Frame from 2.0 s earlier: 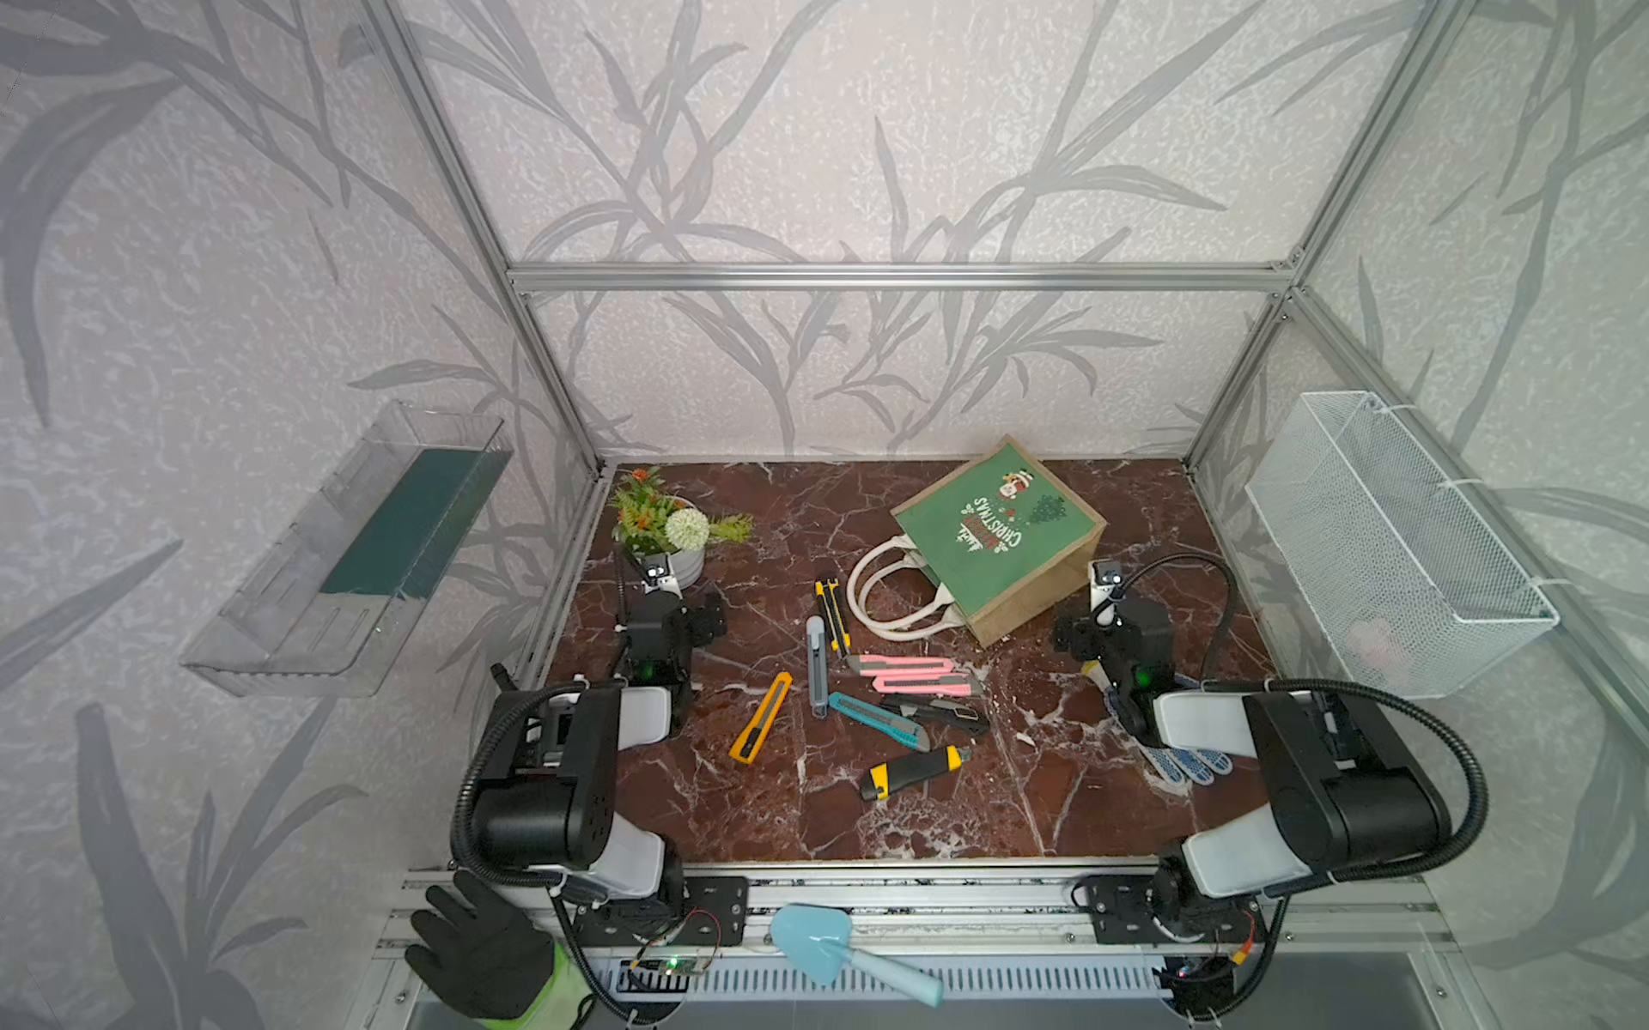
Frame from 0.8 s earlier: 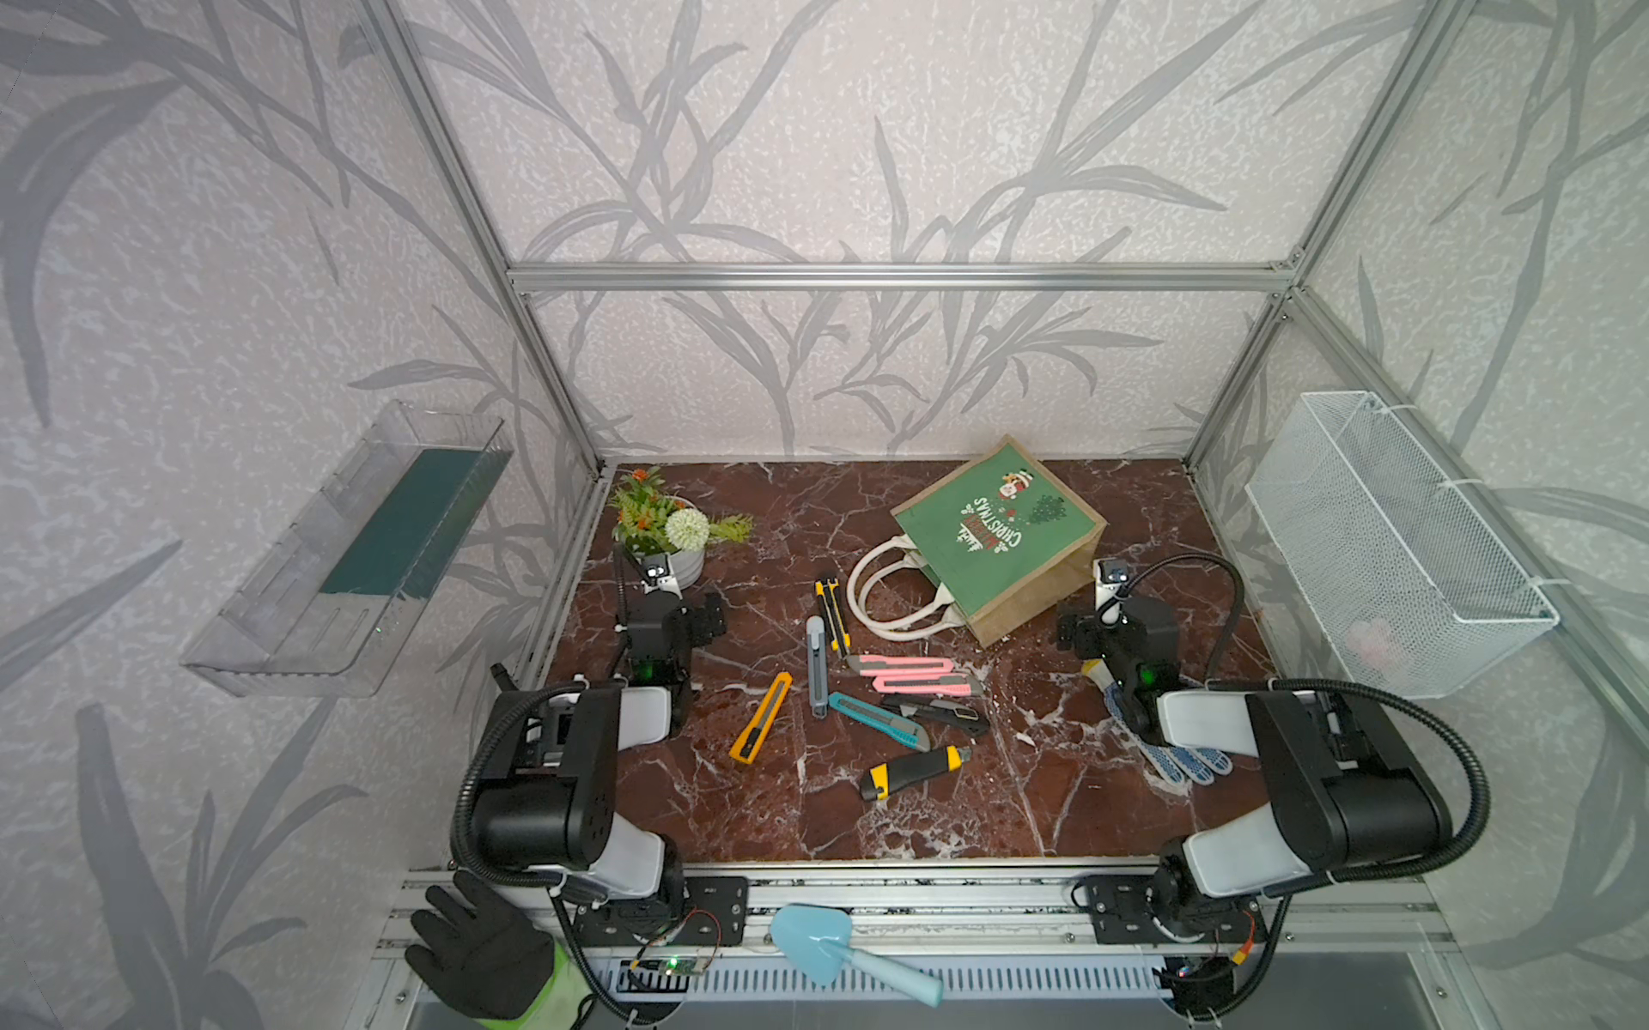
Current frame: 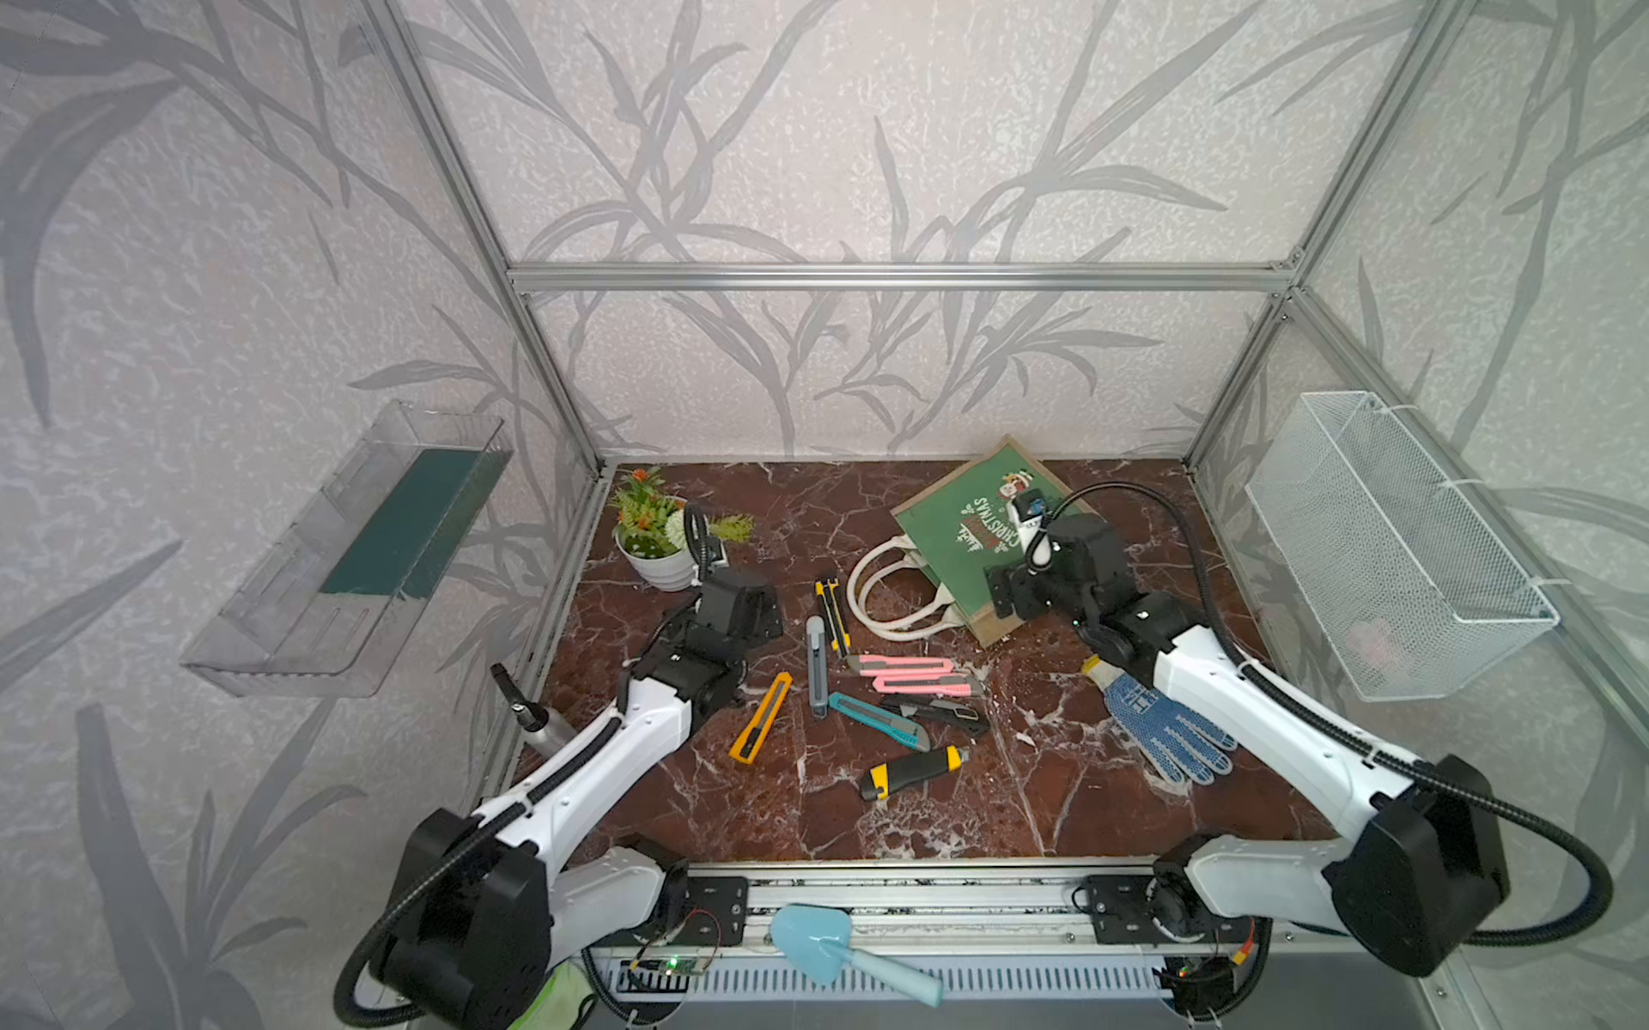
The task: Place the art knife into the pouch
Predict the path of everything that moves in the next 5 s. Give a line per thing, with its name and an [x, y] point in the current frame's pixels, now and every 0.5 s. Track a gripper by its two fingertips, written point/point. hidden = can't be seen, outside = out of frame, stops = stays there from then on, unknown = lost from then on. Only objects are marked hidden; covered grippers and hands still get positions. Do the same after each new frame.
robot's left gripper: [694, 607]/[759, 593] [669, 668]/[734, 644] [676, 674]/[740, 650] [682, 678]/[746, 655] [681, 678]/[744, 655] [687, 681]/[751, 659] [731, 628]/[793, 609] [793, 582]/[847, 565] [863, 563]/[903, 549] [887, 573]/[923, 558] [911, 563]/[927, 555]
robot's right gripper: [991, 569]/[1049, 546] [901, 620]/[928, 596] [840, 624]/[861, 603] [843, 607]/[860, 591] [852, 606]/[857, 603] [859, 592]/[860, 592] [886, 527]/[887, 526] [923, 474]/[925, 474] [926, 462]/[927, 461] [929, 448]/[930, 448] [944, 443]/[945, 443]

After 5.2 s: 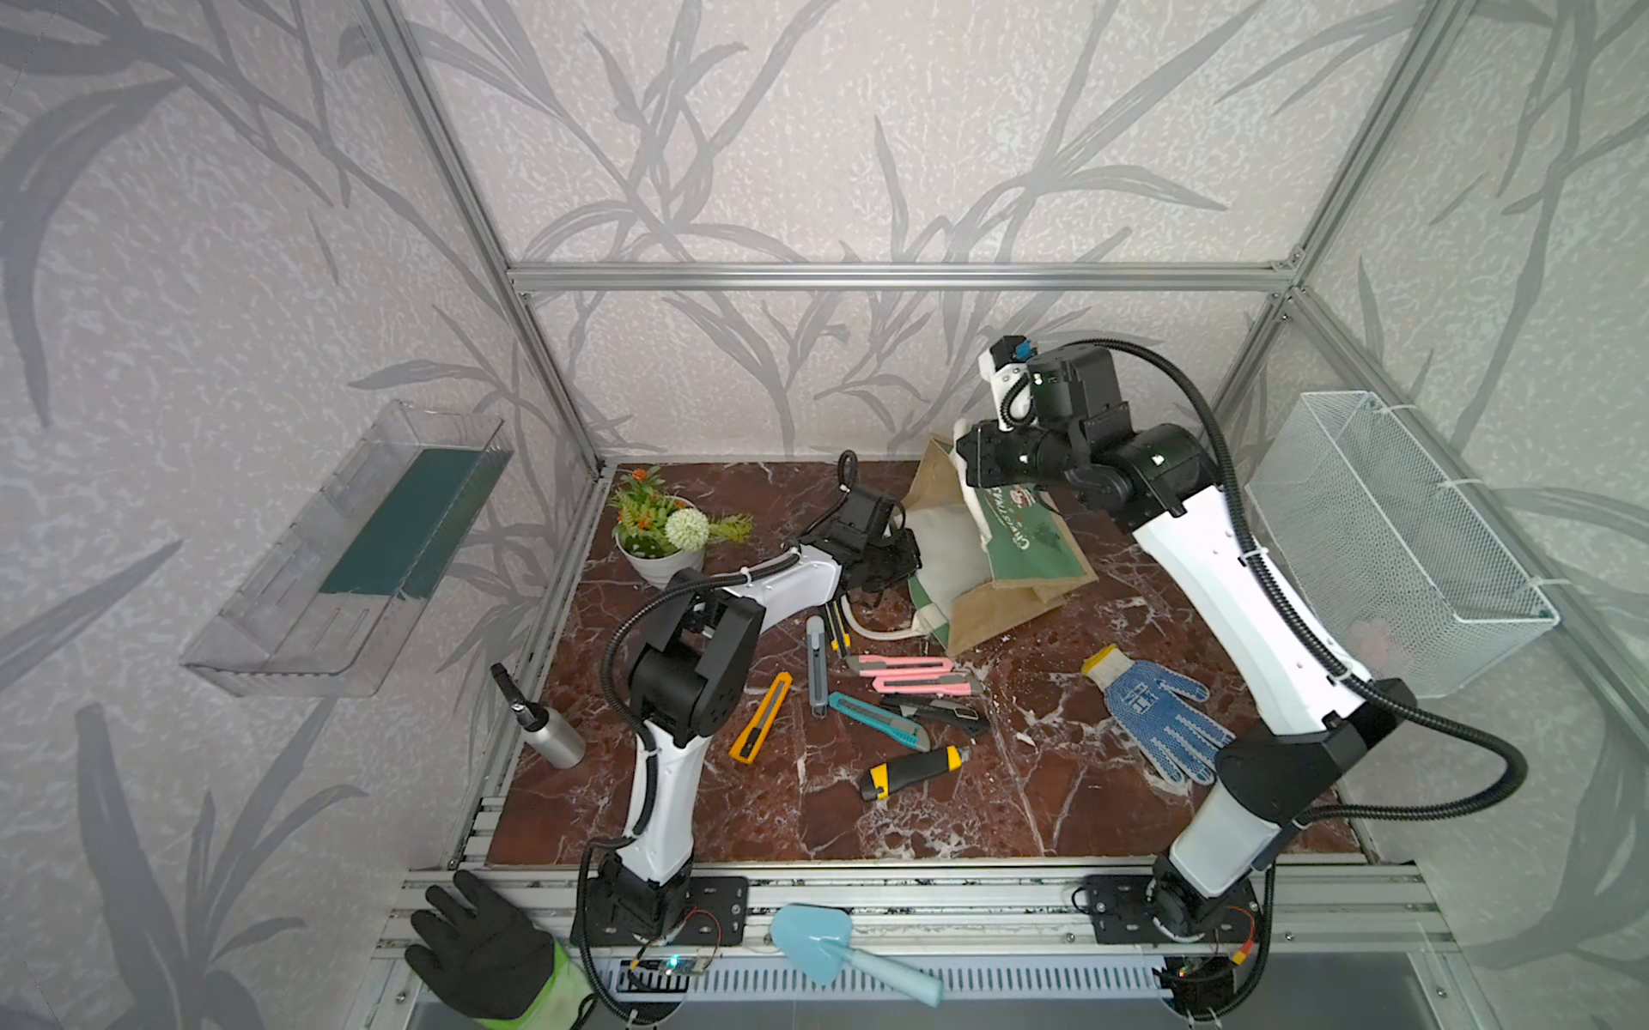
green and burlap tote pouch: [995, 548] [994, 545] [992, 539] [997, 536] [998, 536] [1010, 538] [1031, 543] [1045, 592] stops
robot's left gripper: [920, 562]/[920, 562] [921, 551]/[921, 551] [930, 535]/[930, 535] [938, 527]/[938, 527] [936, 532]/[936, 532] [932, 519]/[932, 519] [928, 519]/[928, 519] [891, 511]/[942, 520] [814, 534]/[872, 546] [758, 635]/[806, 644] [748, 694]/[790, 700]
robot's right gripper: [961, 445]/[962, 445] [1041, 460]/[1077, 463] [1019, 497]/[1062, 494] [961, 504]/[1000, 493] [999, 503]/[1000, 502] [1084, 514]/[1086, 514] [1117, 543]/[1119, 542] [1107, 570]/[1108, 570] [1093, 577]/[1095, 577] stops

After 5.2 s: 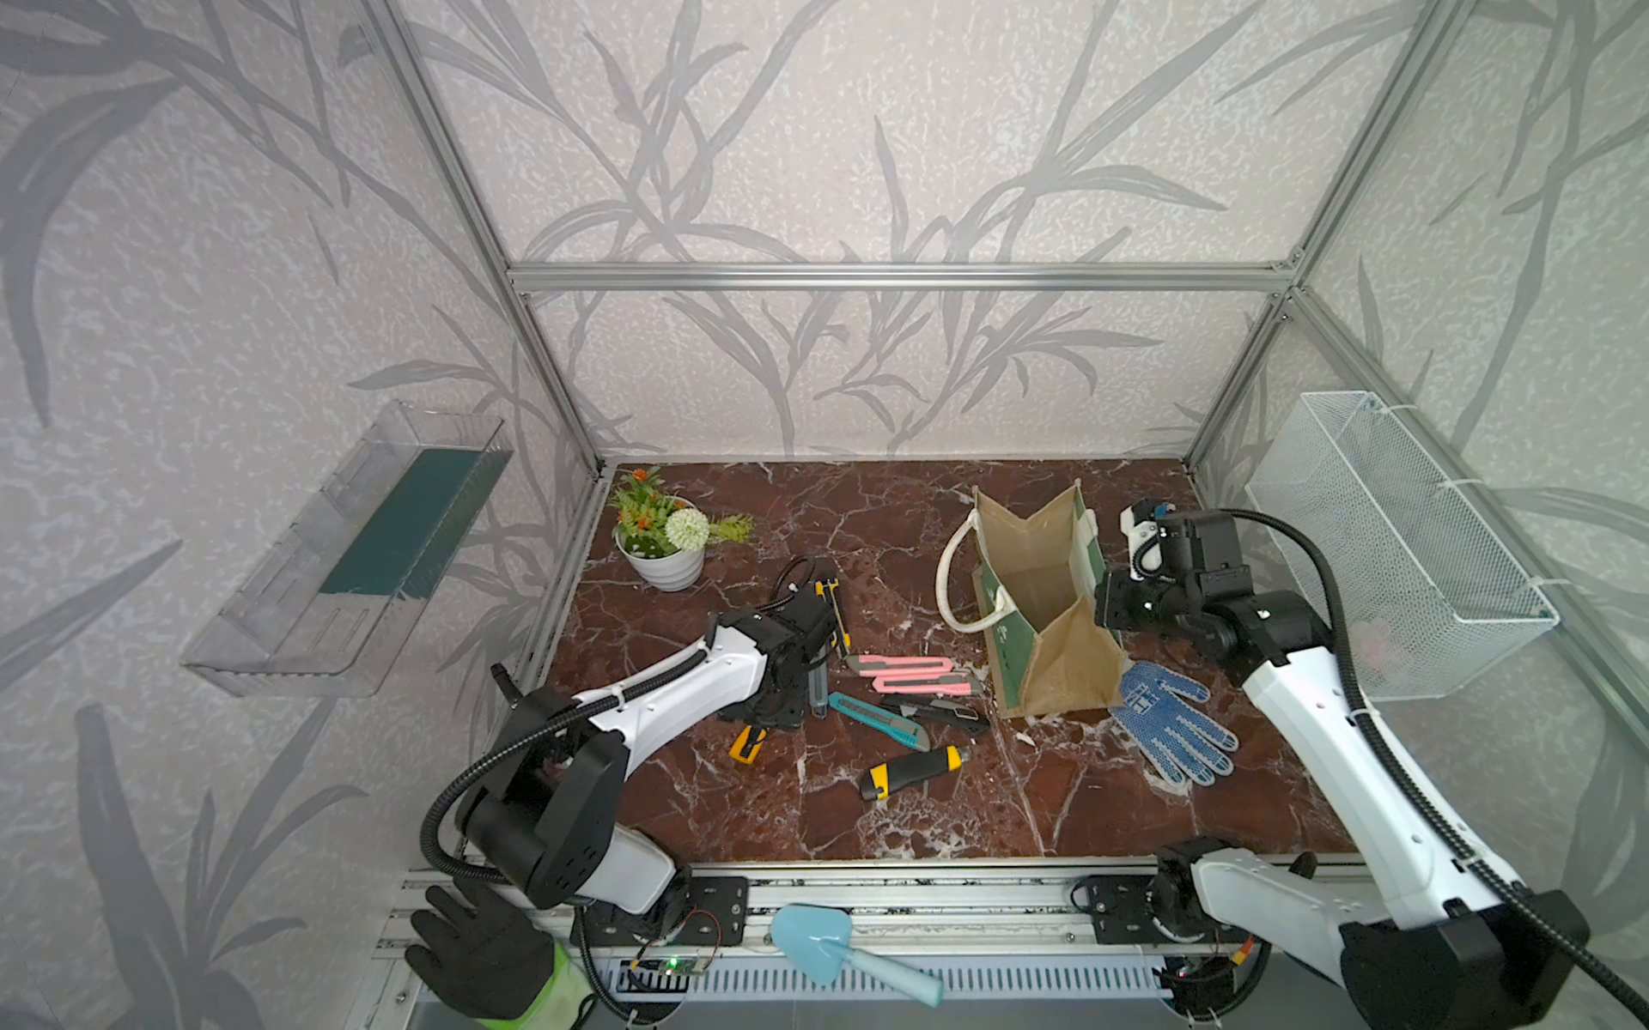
orange utility knife: [760, 718] [761, 719] [762, 720] [768, 714] [795, 681] [823, 650] [853, 631] [884, 612] [904, 600] hidden hidden
robot's left gripper: [744, 712]/[784, 717] [740, 727]/[780, 728] [746, 735]/[777, 735] [756, 734]/[775, 734] [766, 705]/[782, 704] [803, 639]/[819, 639] [893, 559]/[909, 561] [885, 577]/[908, 581] [885, 614]/[916, 620] [892, 612]/[924, 616] [895, 622]/[918, 626]

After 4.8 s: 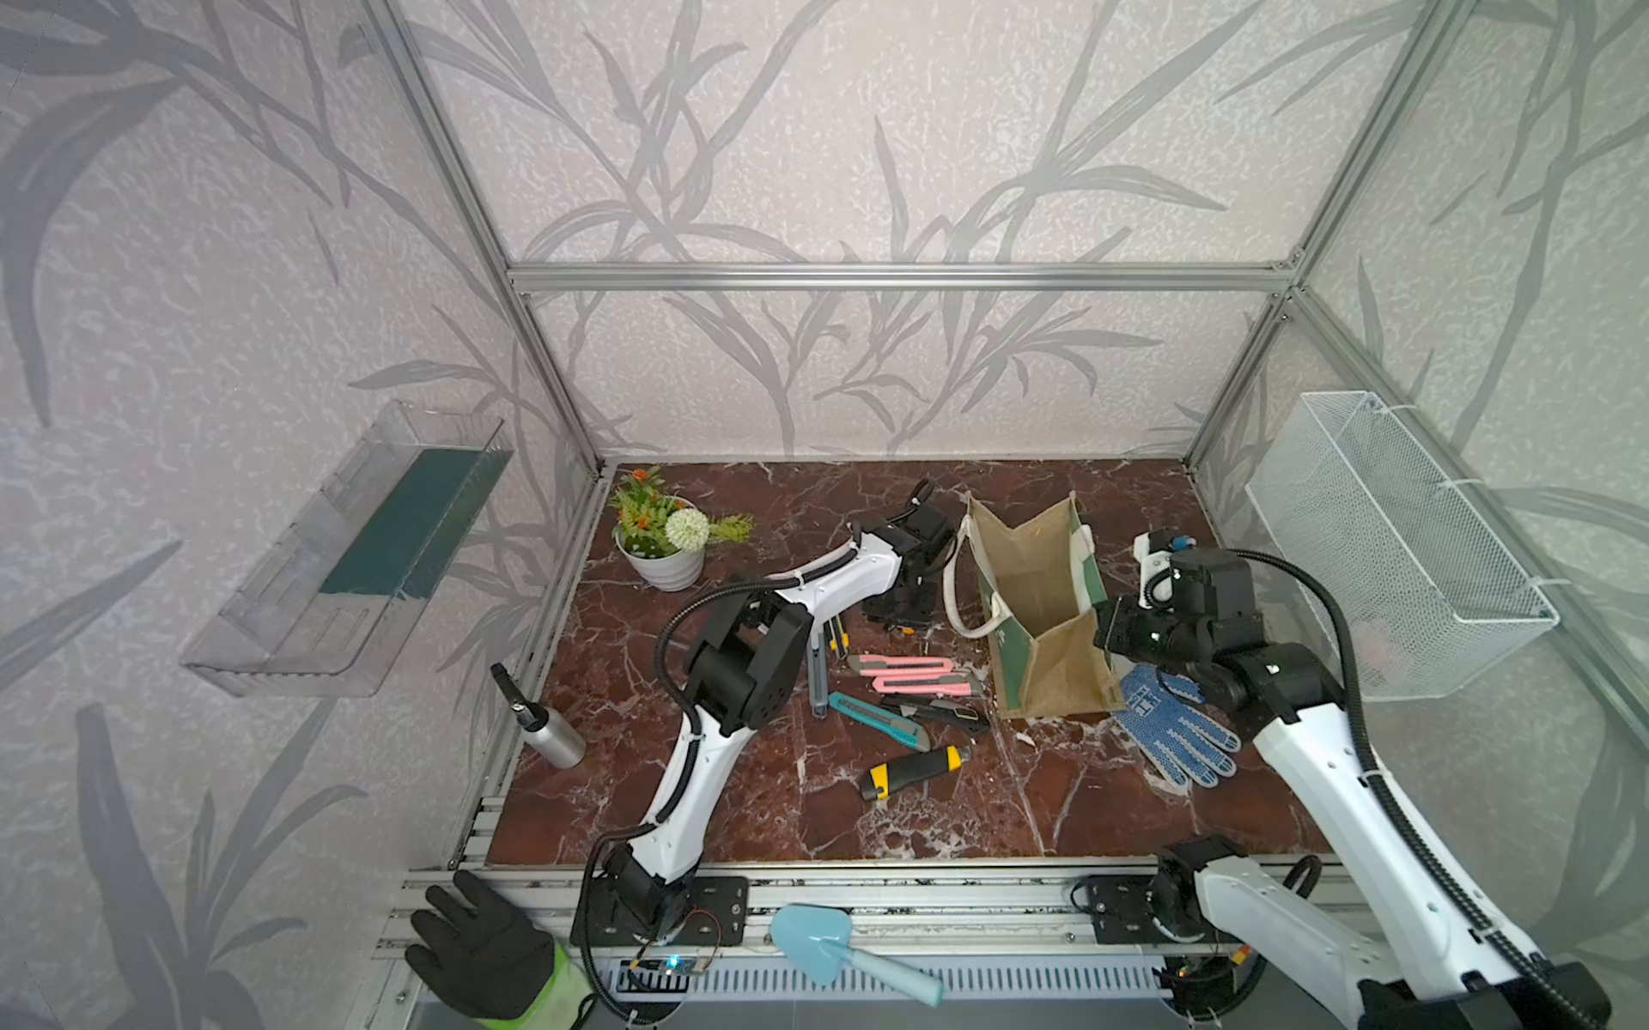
robot's left gripper: [894, 620]/[920, 624] [897, 622]/[913, 624] [892, 623]/[907, 626] [889, 609]/[904, 612] [891, 580]/[907, 583] [956, 537]/[973, 541] [1010, 576]/[1027, 583] [1018, 586]/[1041, 597] [980, 556]/[1034, 583] [874, 527]/[935, 549] [768, 601]/[822, 607]
robot's right gripper: [1092, 611]/[1094, 612] [1094, 612]/[1095, 612] [1095, 613]/[1096, 613] [1095, 613]/[1097, 613] [1095, 612]/[1096, 613] [1095, 612]/[1096, 613] [1095, 612]/[1096, 613] [1097, 612]/[1098, 613] [1099, 613]/[1100, 613] [1085, 597]/[1133, 607] [1088, 598]/[1144, 606]

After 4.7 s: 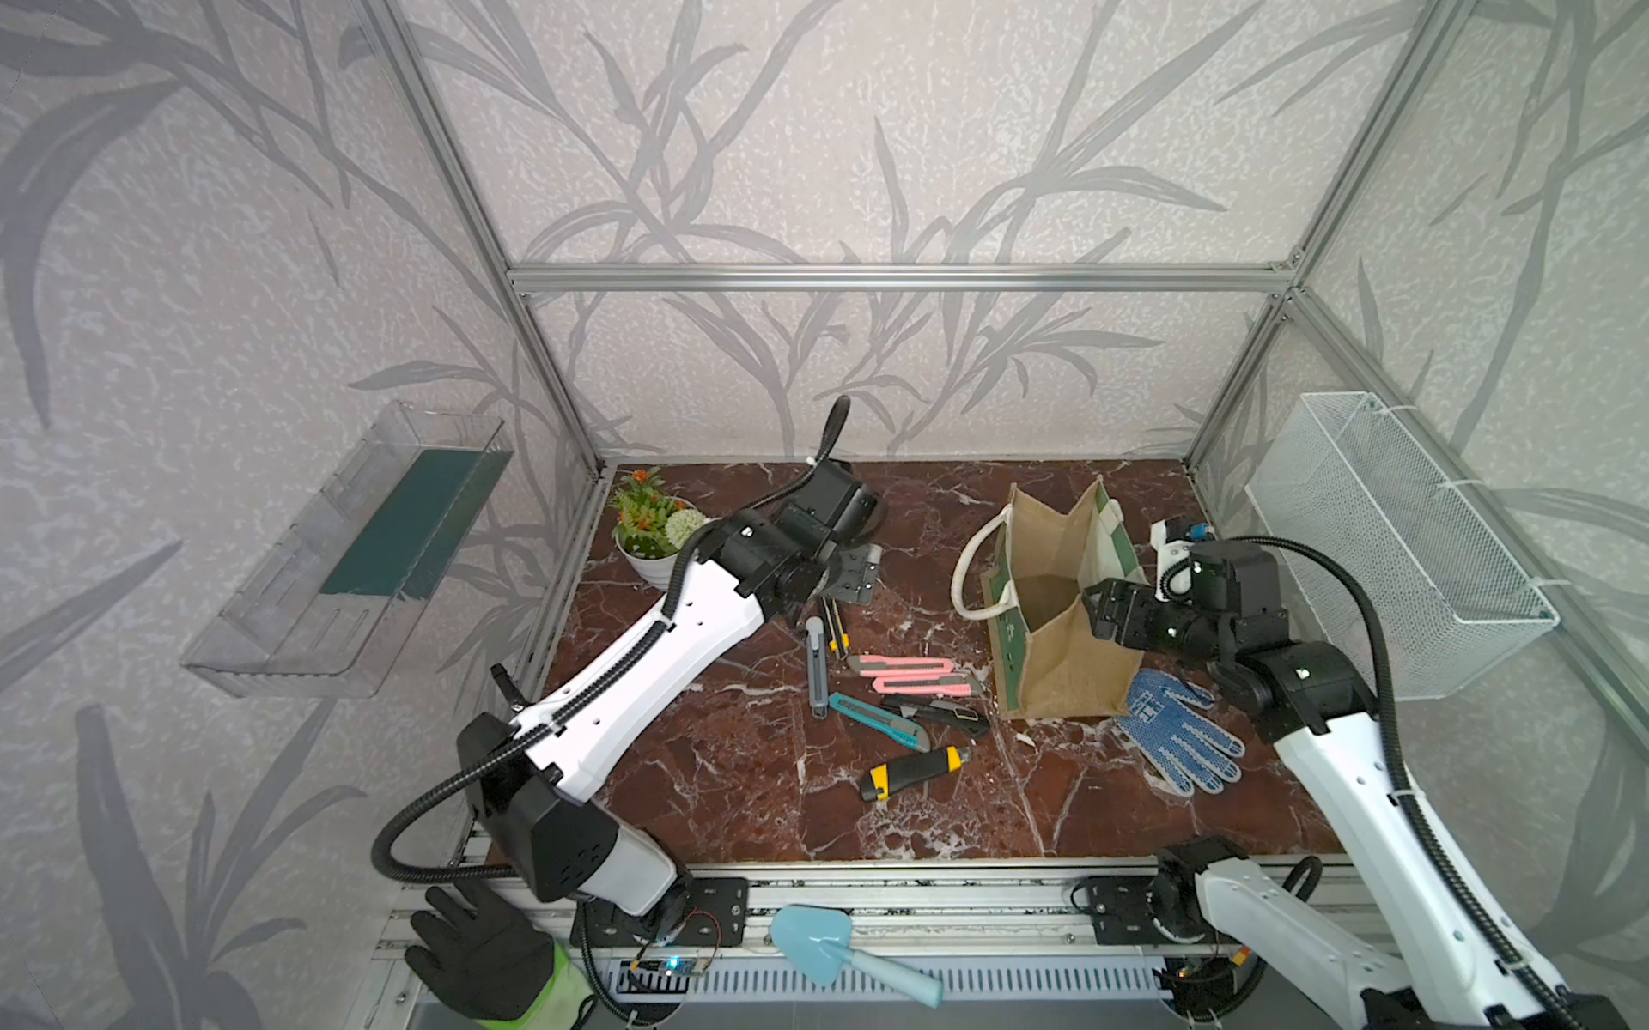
robot's left gripper: [804, 554]/[866, 567] [783, 653]/[831, 660] [847, 721]/[887, 741] [864, 749]/[900, 773] [871, 768]/[900, 790] [872, 773]/[894, 790] [877, 771]/[895, 785] [884, 765]/[904, 781] [892, 756]/[916, 776] stops
robot's right gripper: [1085, 594]/[1140, 603] [1089, 604]/[1144, 611] [1083, 623]/[1136, 628] [1083, 643]/[1135, 651] [1089, 645]/[1140, 654] stops

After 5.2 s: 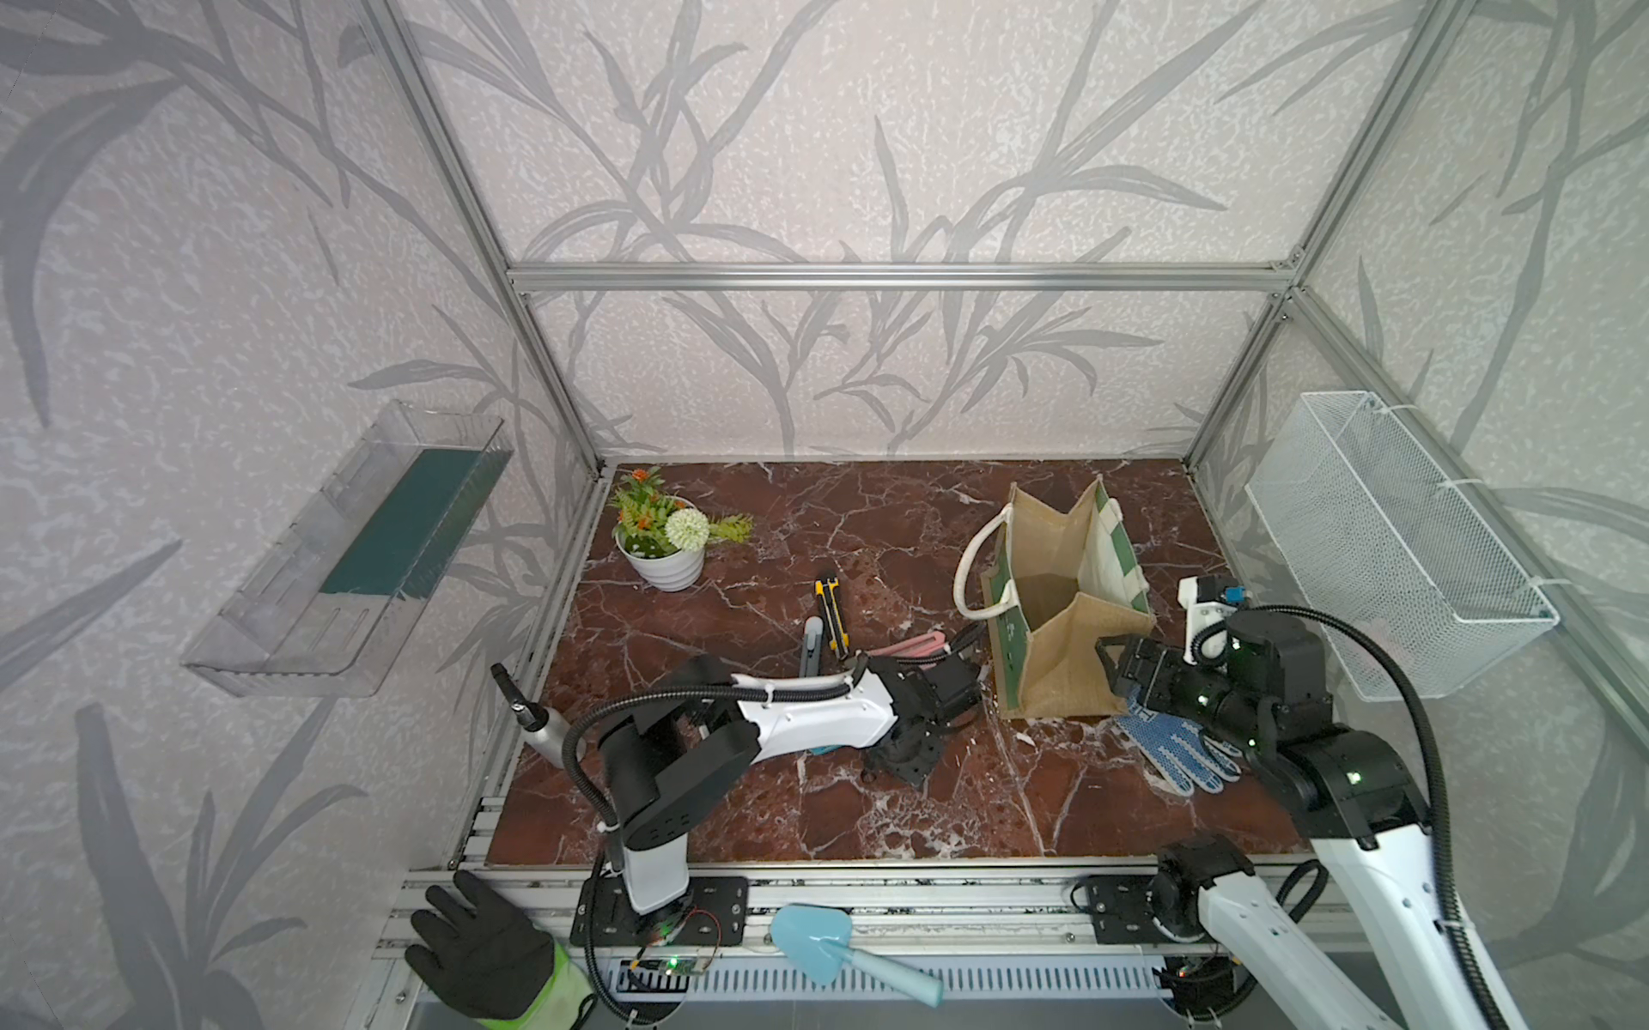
black and yellow utility knife: hidden hidden hidden hidden [969, 512] [1011, 526] [1047, 538] [1073, 549] [1069, 561] hidden hidden
robot's left gripper: [897, 750]/[913, 763] [889, 733]/[905, 744] [877, 701]/[894, 710] [884, 644]/[903, 653] [923, 565]/[943, 575] [976, 572]/[996, 584] [1025, 572]/[1045, 585] [1041, 590]/[1060, 602] [1031, 589]/[1062, 611] [1016, 568]/[1070, 609] [949, 539]/[1013, 584]

